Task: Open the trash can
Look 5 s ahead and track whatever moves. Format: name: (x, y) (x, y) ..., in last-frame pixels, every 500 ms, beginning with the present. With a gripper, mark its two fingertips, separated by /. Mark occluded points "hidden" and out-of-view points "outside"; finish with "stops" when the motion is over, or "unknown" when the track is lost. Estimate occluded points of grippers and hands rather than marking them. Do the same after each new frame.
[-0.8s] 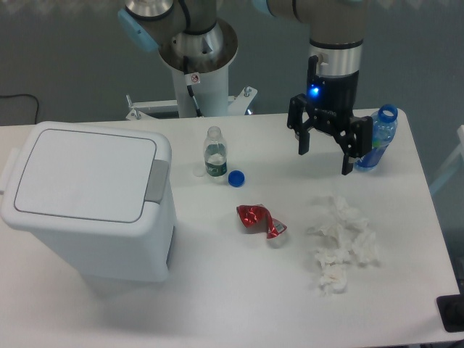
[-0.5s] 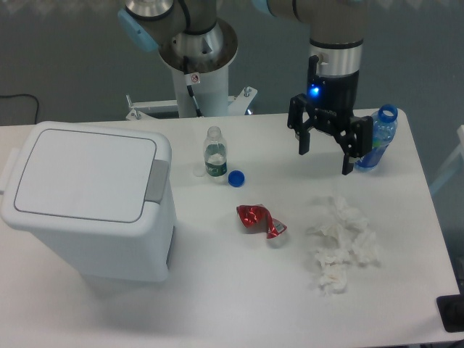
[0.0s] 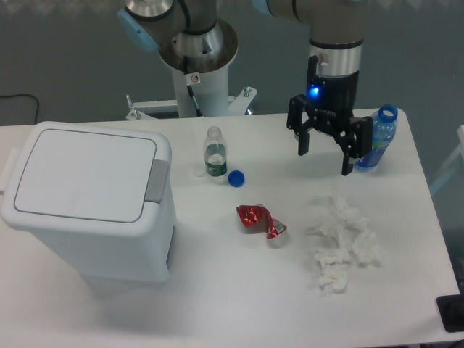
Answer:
gripper: (345, 172)/(304, 154) (337, 174)/(292, 158) (319, 177)/(269, 164) (296, 172)/(242, 164) (268, 176)/(211, 168) (244, 187)/(187, 175) (223, 198)/(169, 184) (218, 201)/(165, 186) (209, 202)/(157, 186) stops

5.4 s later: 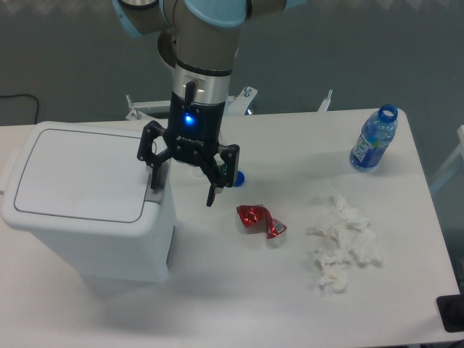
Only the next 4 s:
white trash can lid: (86, 175) (87, 175) (88, 175) (88, 175) (88, 175) (88, 175) (64, 163) (23, 142) (21, 141)
gripper: (208, 203)/(157, 187) (208, 204)/(158, 187) (208, 204)/(158, 187) (209, 203)/(158, 187) (211, 203)/(160, 186) (214, 202)/(163, 186) (214, 203)/(164, 186) (217, 202)/(166, 186) (247, 196)/(193, 183)

